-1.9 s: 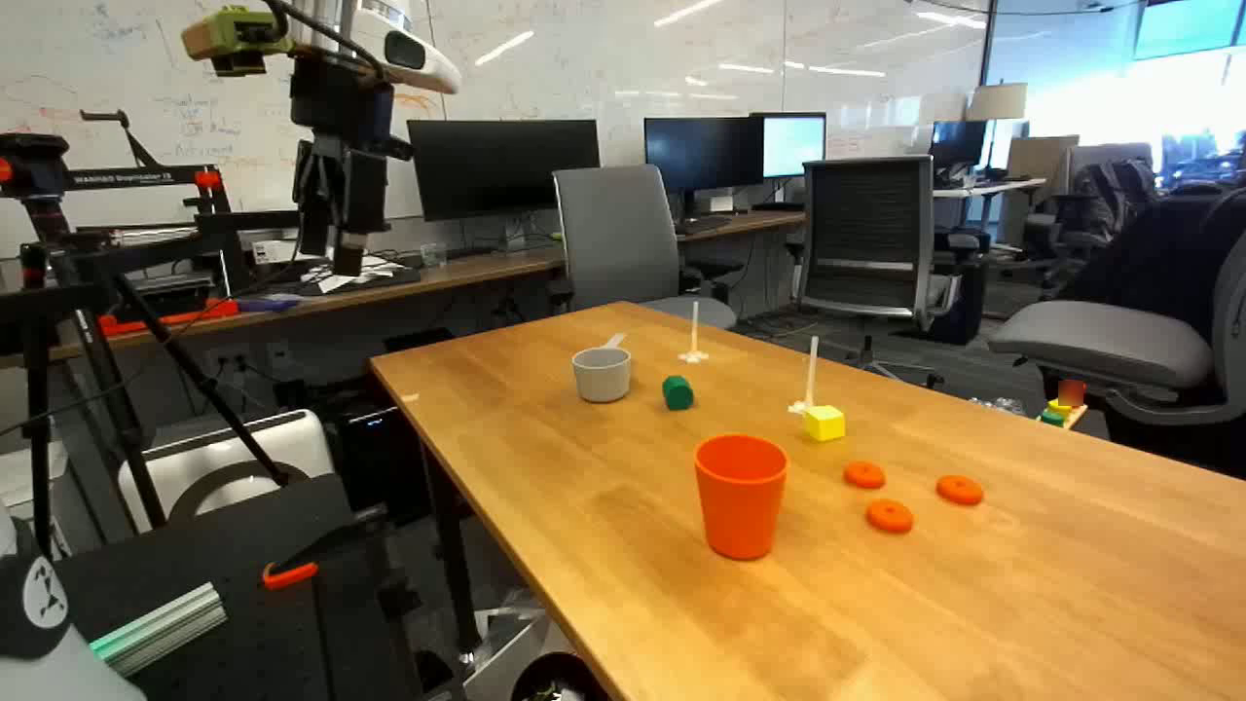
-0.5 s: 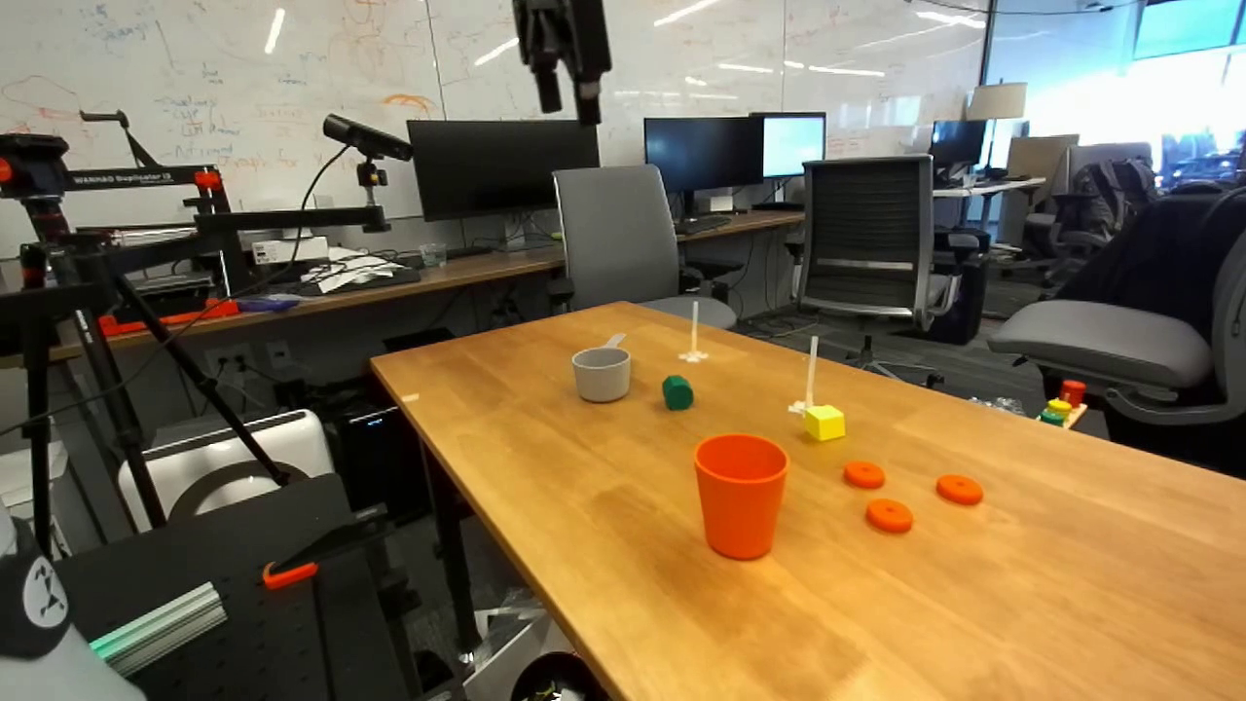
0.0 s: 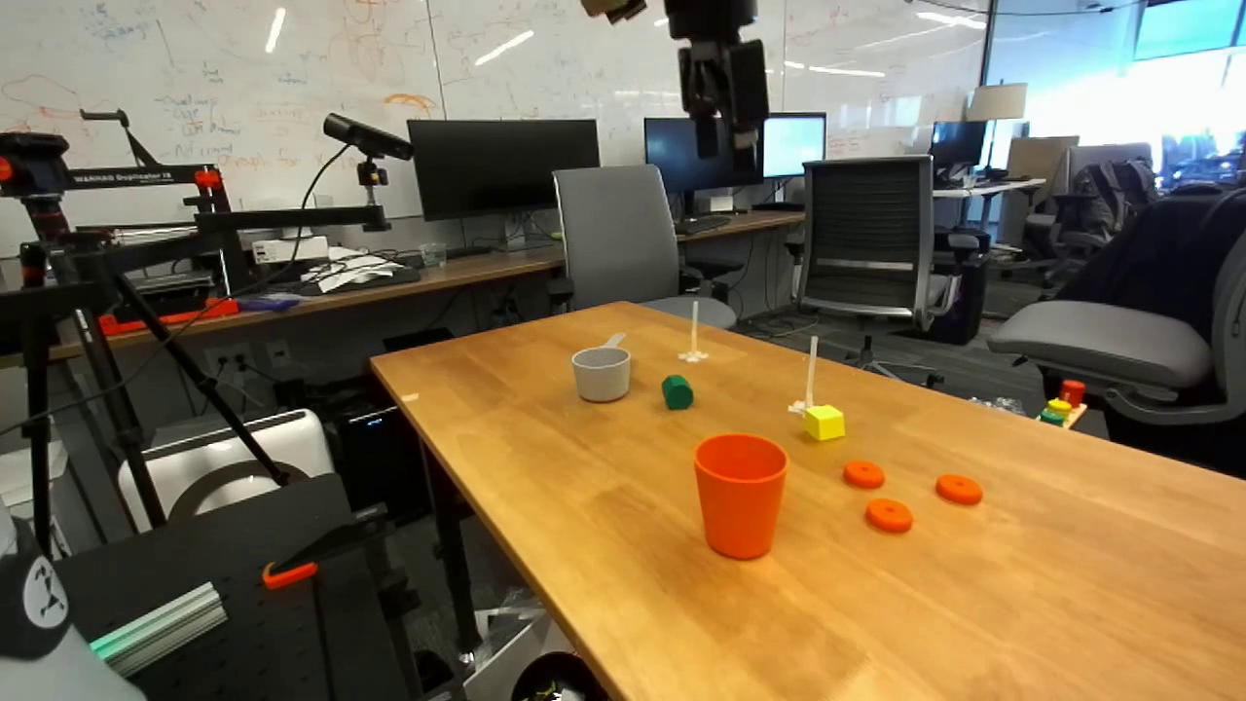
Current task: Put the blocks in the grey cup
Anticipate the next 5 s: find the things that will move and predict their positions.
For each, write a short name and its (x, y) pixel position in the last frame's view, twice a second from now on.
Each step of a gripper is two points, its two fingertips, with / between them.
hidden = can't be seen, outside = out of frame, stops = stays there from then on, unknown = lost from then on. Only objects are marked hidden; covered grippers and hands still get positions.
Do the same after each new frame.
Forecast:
gripper: (744, 173)/(711, 158) (778, 313)/(759, 286) (768, 324)/(750, 298) (750, 369)/(726, 347) (786, 445)/(758, 420) (795, 453)/(767, 428) (778, 435)/(754, 410) (763, 443)/(742, 417) (760, 469)/(741, 440) (764, 488)/(752, 465) (778, 482)/(777, 478)

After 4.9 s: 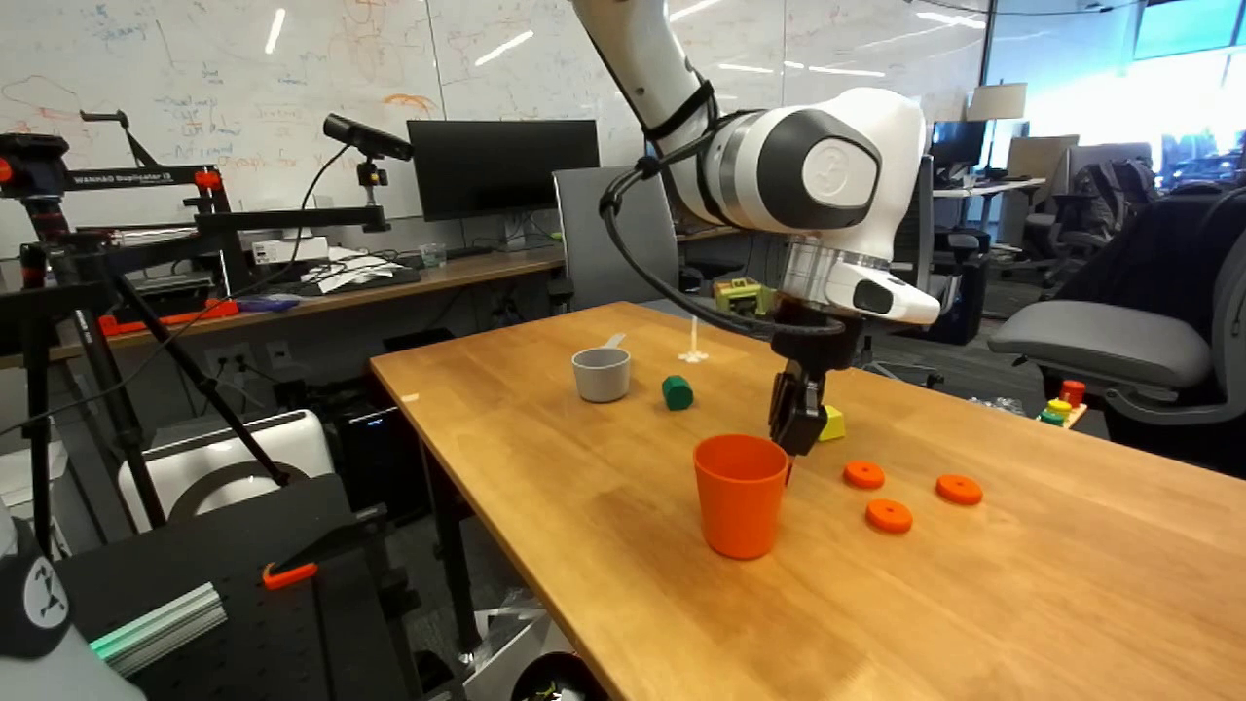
gripper: (775, 486)/(773, 479) (790, 473)/(787, 457) (783, 441)/(760, 417) (795, 433)/(752, 417) (828, 451)/(771, 429) (800, 458)/(739, 435) (785, 472)/(725, 447) (792, 489)/(734, 458) (781, 502)/(730, 465) (766, 500)/(725, 464) (750, 488)/(734, 470)

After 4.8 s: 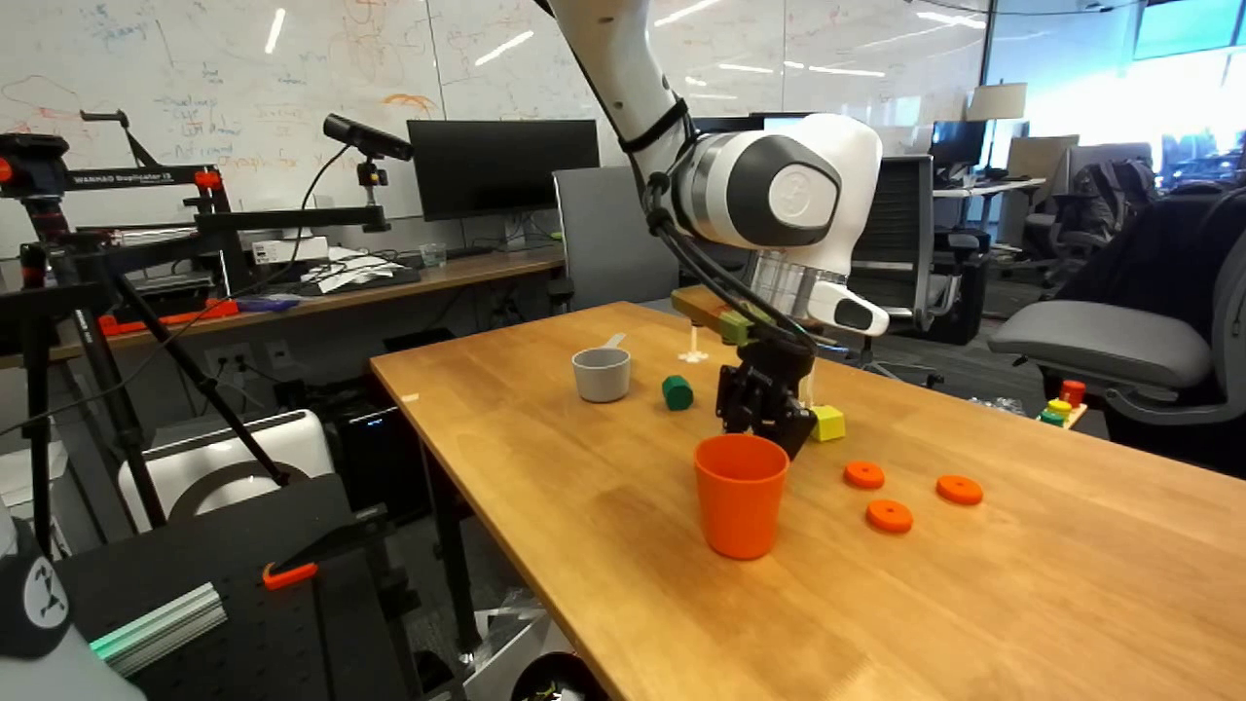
red block: hidden hidden (768, 393) (701, 361) (635, 330) hidden hidden hidden hidden hidden hidden
gripper: (752, 490)/(728, 466) (760, 490)/(744, 472) (791, 400)/(776, 383) (734, 304)/(722, 291) (642, 325)/(634, 311) (602, 364)/(593, 345) (623, 370)/(605, 340) (676, 351)/(652, 327) (676, 369)/(657, 344) (690, 401)/(673, 375) (686, 410)/(670, 384)

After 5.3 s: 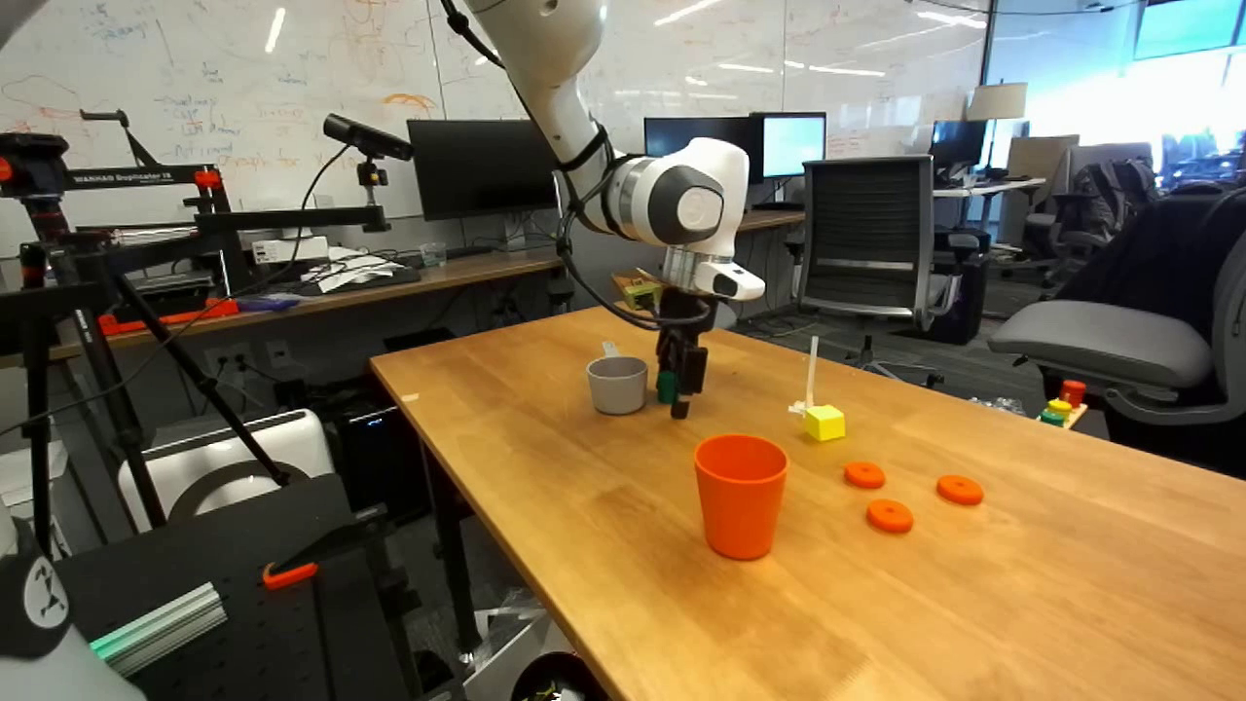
green block: (672, 388) (673, 389) (683, 381) (680, 309) (654, 280) (604, 316) (579, 347) (578, 356) (588, 349) (606, 369) (607, 371)
gripper: (678, 416)/(663, 391) (679, 410)/(668, 393) (687, 404)/(680, 391) (687, 325)/(680, 313) (657, 292)/(651, 280) (609, 331)/(606, 316) (573, 370)/(572, 354) (578, 375)/(576, 359) (588, 368)/(586, 352) (614, 373)/(607, 351) (660, 362)/(646, 334)

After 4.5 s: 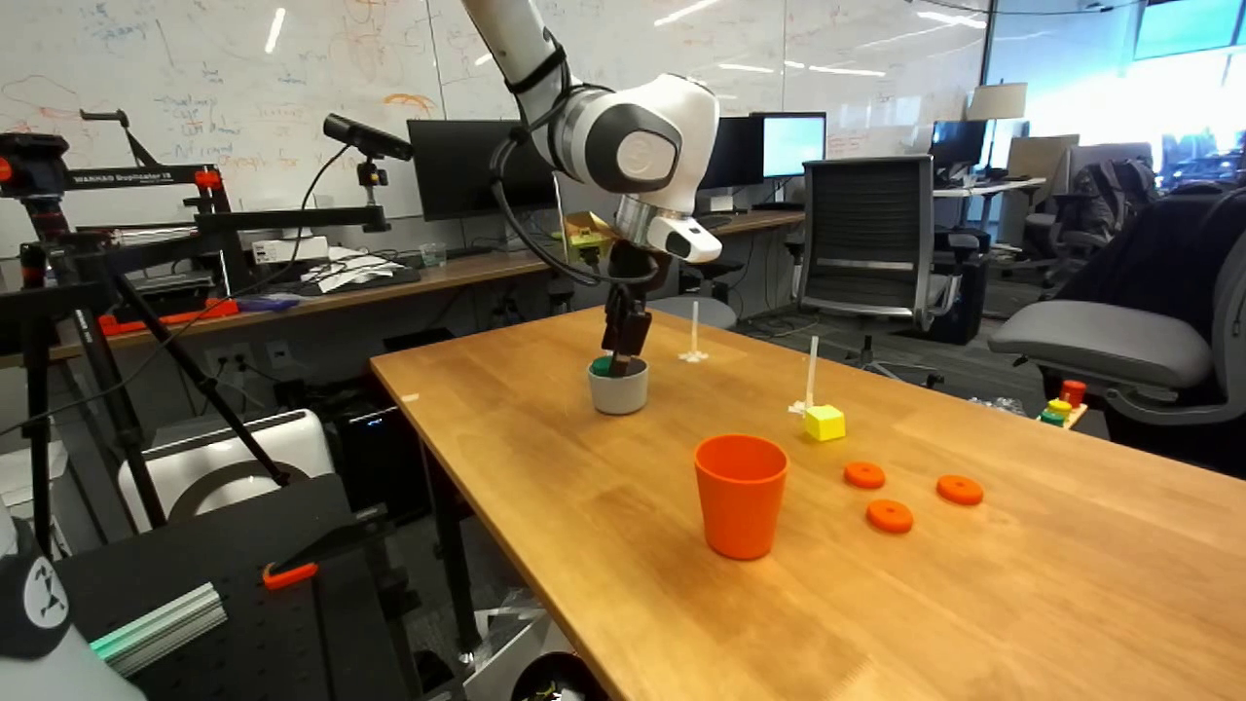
yellow block: (823, 423) (823, 423) (823, 423) (823, 423) (823, 423) (823, 423) (823, 423) (810, 413) (782, 391) (753, 370) (708, 352)
gripper: (615, 374)/(608, 351) (666, 359)/(652, 331) (779, 305)/(752, 284) (825, 341)/(791, 322) (840, 378)/(805, 356) (831, 403)/(797, 379) (826, 435)/(795, 408) (844, 432)/(813, 410) (836, 433)/(825, 424) (785, 402)/(778, 390) (704, 356)/(699, 345)

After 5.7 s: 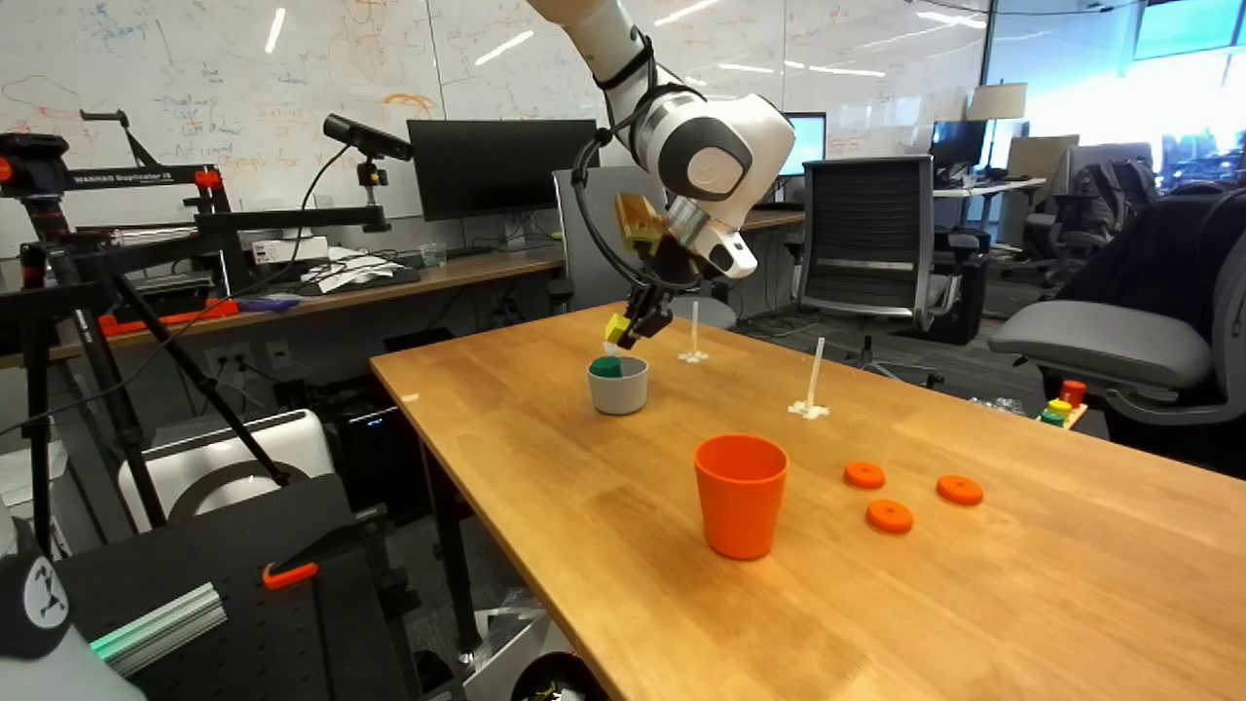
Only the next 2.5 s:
yellow block: (619, 331) (613, 331) (611, 332) (614, 346) (627, 378) (635, 389)
gripper: (624, 347)/(622, 335) (615, 349)/(613, 337) (613, 349)/(612, 337) (618, 366)/(618, 354) (617, 393)/(619, 371) (621, 384)/(616, 354)

